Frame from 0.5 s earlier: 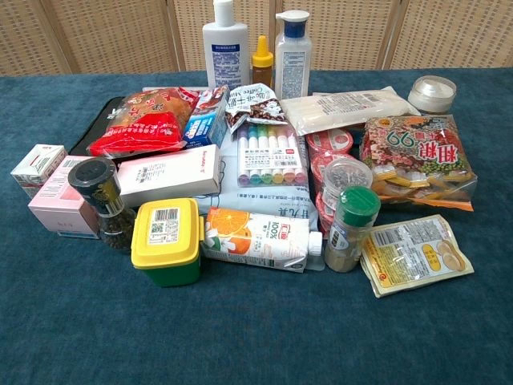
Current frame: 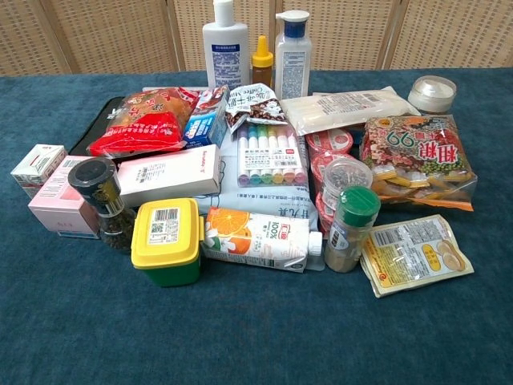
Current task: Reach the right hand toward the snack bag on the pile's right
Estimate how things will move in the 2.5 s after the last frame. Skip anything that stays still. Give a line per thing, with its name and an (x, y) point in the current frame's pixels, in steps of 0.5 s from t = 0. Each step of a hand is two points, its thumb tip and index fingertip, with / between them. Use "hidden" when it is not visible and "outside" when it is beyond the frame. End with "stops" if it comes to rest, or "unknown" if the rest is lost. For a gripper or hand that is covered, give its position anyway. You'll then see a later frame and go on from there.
colorful multigrain snack bag: (417, 161) (417, 161) (417, 161) (417, 161) (420, 157) (430, 153)
five-fingered robot hand: outside (487, 153)/(447, 68) (457, 163)/(411, 88) (442, 171)/(395, 109) (437, 168)/(402, 109) (443, 156)/(419, 103)

